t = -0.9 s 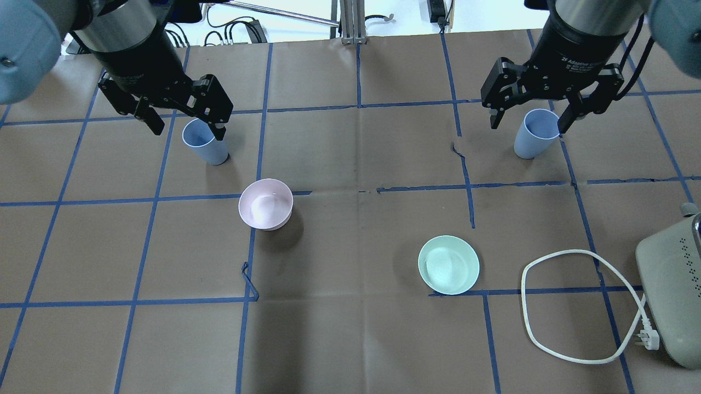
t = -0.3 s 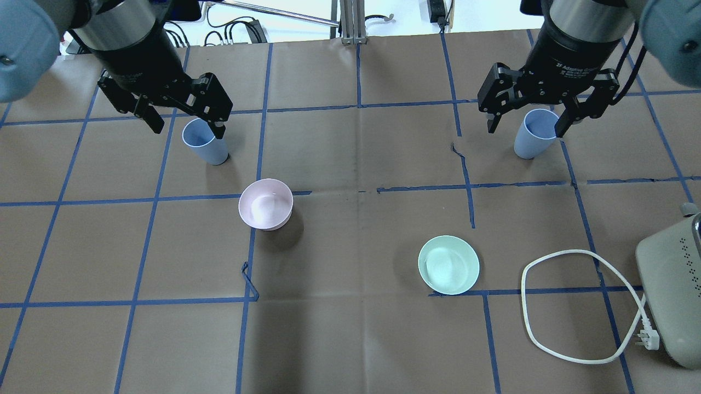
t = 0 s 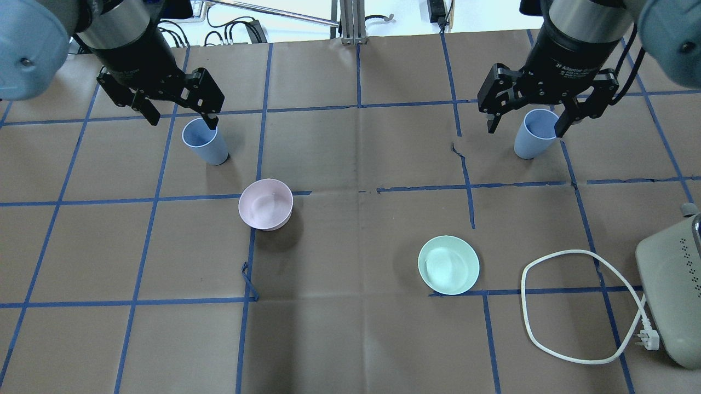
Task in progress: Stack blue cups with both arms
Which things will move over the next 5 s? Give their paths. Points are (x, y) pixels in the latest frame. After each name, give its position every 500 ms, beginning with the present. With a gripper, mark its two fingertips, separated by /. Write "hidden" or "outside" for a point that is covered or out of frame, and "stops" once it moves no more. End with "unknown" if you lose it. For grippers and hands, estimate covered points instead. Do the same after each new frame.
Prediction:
blue cup: (205, 141) (205, 141) (205, 141) (205, 141) (208, 139) (234, 130) (306, 125) (348, 123) stops
blue cup: (537, 134) (537, 134) (537, 134) (537, 134) (537, 134) (538, 132) (545, 122) (557, 109) (558, 94) (534, 85) (497, 79)
robot's left gripper: (160, 121)/(213, 125) (182, 116)/(225, 117) (204, 132)/(240, 133) (213, 150)/(240, 150) (225, 147)/(227, 147) (248, 131)/(250, 131) (332, 120)/(333, 120) (359, 127)/(366, 127) (348, 117)/(380, 115) (317, 97)/(361, 94) (221, 108)/(269, 105)
robot's right gripper: (492, 129)/(553, 133) (505, 110)/(563, 112) (557, 80)/(606, 79) (557, 94)/(599, 93) (541, 129)/(580, 129) (538, 136)/(576, 135) (554, 132)/(560, 132) (581, 101)/(583, 101) (602, 86)/(604, 86) (576, 81)/(579, 81) (520, 77)/(523, 77)

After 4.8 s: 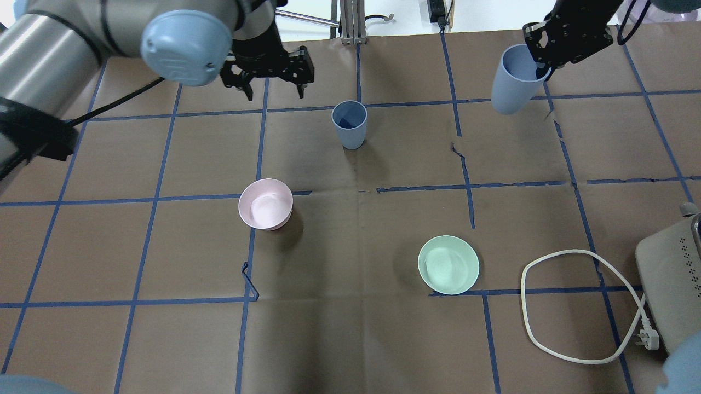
blue cup: (518, 79) (456, 80) (393, 80) (346, 84) (346, 97) (347, 106) stops
robot's left gripper: (254, 98)/(301, 95) (178, 123)/(230, 122) (163, 123)/(219, 121) stops
robot's right gripper: (539, 78)/(542, 78) (469, 75)/(472, 75) (387, 75)/(390, 75) (365, 86)/(367, 87) (363, 97)/(365, 98) (363, 106)/(365, 106) (358, 95)/(375, 100) (387, 83)/(433, 88) (479, 120)/(534, 124) (491, 133)/(548, 140) (474, 124)/(531, 130)

